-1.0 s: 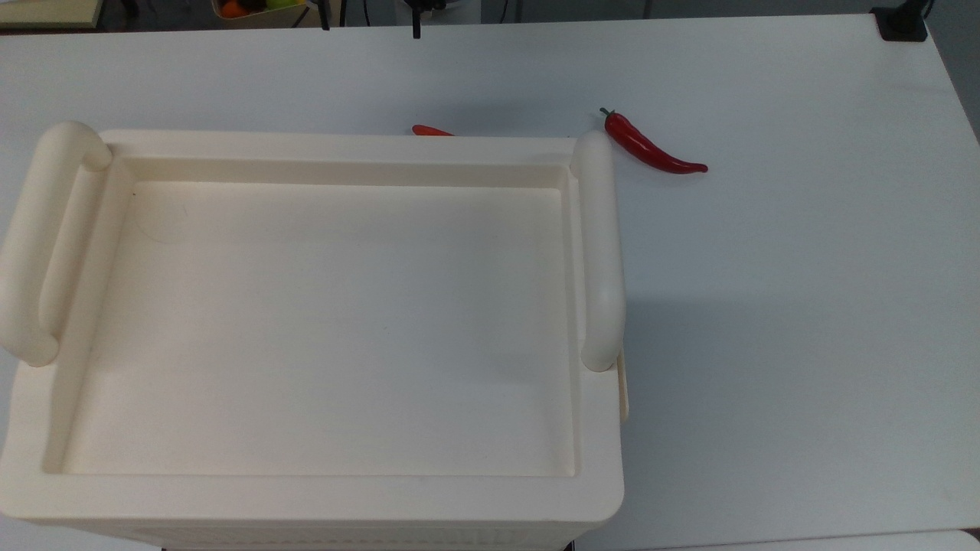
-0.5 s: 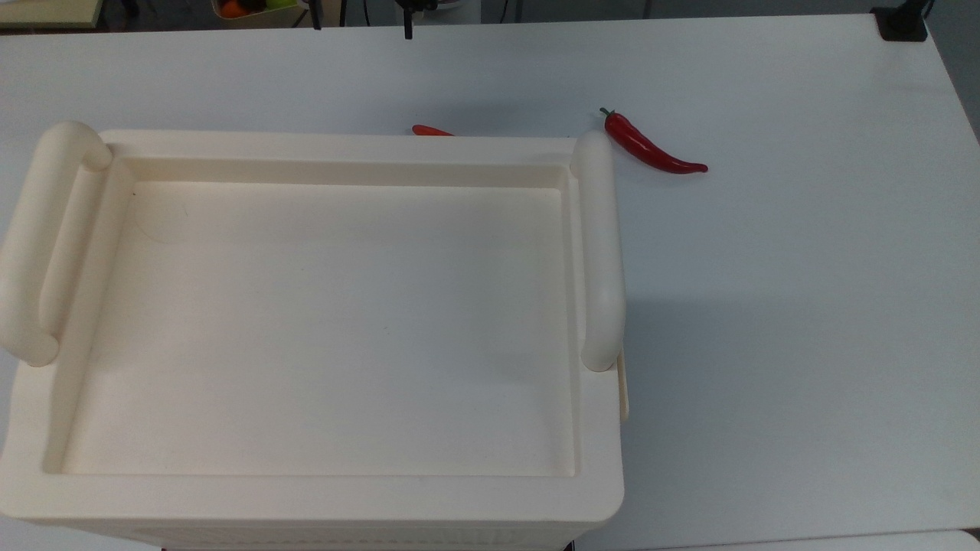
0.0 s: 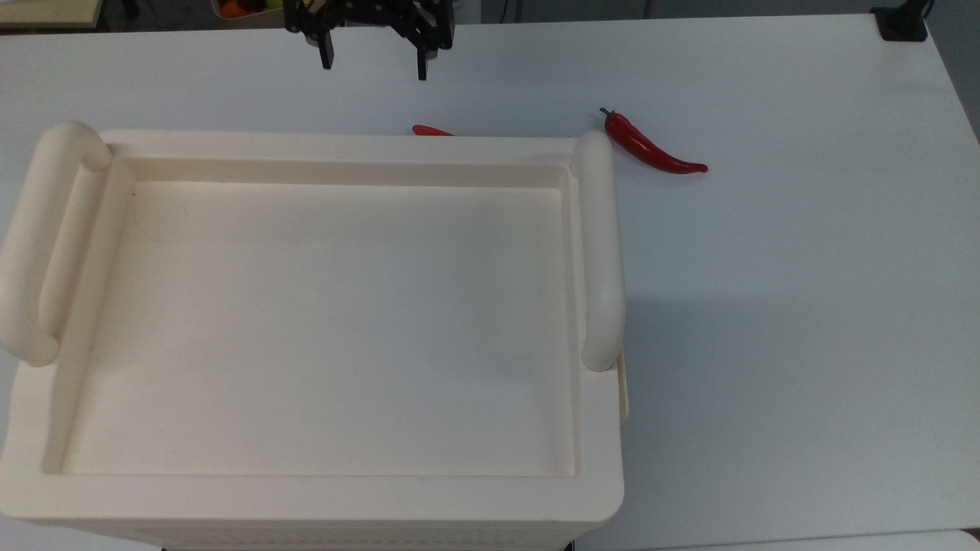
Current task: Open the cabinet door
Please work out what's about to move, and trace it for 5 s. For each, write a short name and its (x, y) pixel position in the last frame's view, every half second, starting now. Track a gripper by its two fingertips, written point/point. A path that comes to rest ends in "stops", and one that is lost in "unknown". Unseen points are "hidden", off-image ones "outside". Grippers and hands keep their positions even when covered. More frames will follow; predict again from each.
cream cabinet door: hidden hidden hidden hidden hidden hidden hidden (366, 201) (365, 196) (352, 178) (328, 148)
gripper: (336, 65)/(422, 75) (412, 130)/(507, 136) (453, 184)/(549, 194) (465, 207)/(547, 217) (483, 215)/(525, 220) (499, 211)/(515, 213) (480, 170)/(513, 176) (449, 83)/(547, 100) (463, 45)/(577, 55) (500, 117)/(610, 123) (458, 70)/(558, 83)

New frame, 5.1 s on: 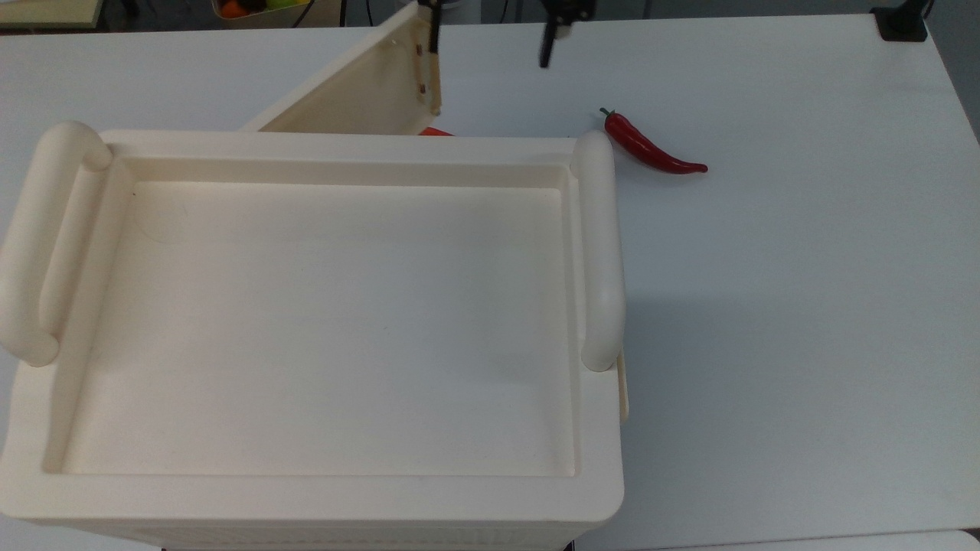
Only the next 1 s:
cream cabinet door: (323, 142) (285, 124) (255, 117)
gripper: (441, 51)/(540, 65) (382, 26)/(474, 37) (373, 44)/(459, 53)

